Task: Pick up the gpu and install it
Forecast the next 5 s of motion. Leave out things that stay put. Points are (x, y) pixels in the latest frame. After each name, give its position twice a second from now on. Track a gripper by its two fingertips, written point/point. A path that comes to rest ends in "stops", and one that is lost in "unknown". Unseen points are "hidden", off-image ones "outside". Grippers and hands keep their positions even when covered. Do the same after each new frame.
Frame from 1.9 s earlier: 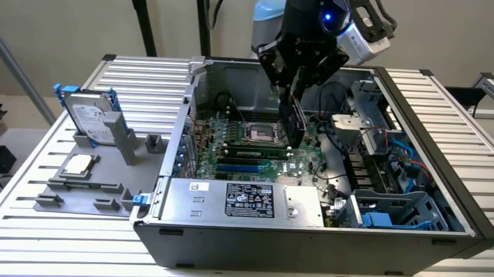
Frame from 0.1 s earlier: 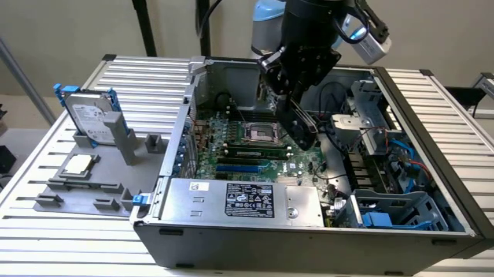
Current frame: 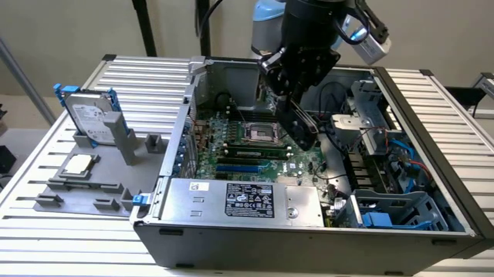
graphics card: (289, 115) (288, 117) (287, 118) (286, 119) (285, 120) (284, 122) (283, 123) (282, 124) (282, 126) stops
gripper: (292, 105)/(284, 108) (291, 107)/(284, 110) (290, 110)/(283, 113) (290, 112)/(283, 116) (289, 114)/(283, 118) (288, 116)/(283, 120) (288, 117)/(284, 122) (287, 119)/(284, 124) (286, 120)/(284, 126) stops

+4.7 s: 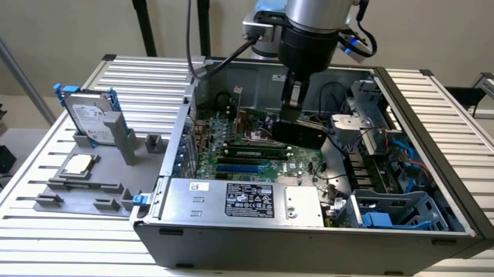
graphics card: (280, 127) (277, 128) (275, 129) (266, 132) (257, 135) (252, 138) (247, 142) (241, 146) (238, 149) (237, 151) (236, 153)
gripper: (286, 122)/(285, 128) (285, 123)/(285, 129) (281, 124)/(281, 130) (272, 126)/(271, 132) (263, 128)/(262, 135) (253, 131)/(253, 138) (247, 135)/(246, 142) (245, 140)/(244, 146) (244, 143)/(243, 150) (244, 146)/(243, 153) (242, 149)/(241, 156)

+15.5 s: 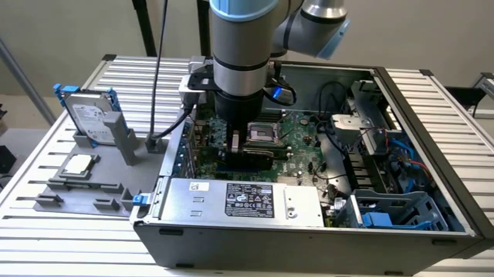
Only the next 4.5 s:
gripper: (237, 153)/(236, 160) (237, 154)/(236, 161) (237, 154)/(236, 161) (237, 155)/(236, 162) (236, 155)/(236, 162) (237, 155)/(236, 162) (237, 152)/(236, 165) (237, 147)/(236, 160) (237, 139)/(236, 152) (237, 141)/(237, 146)

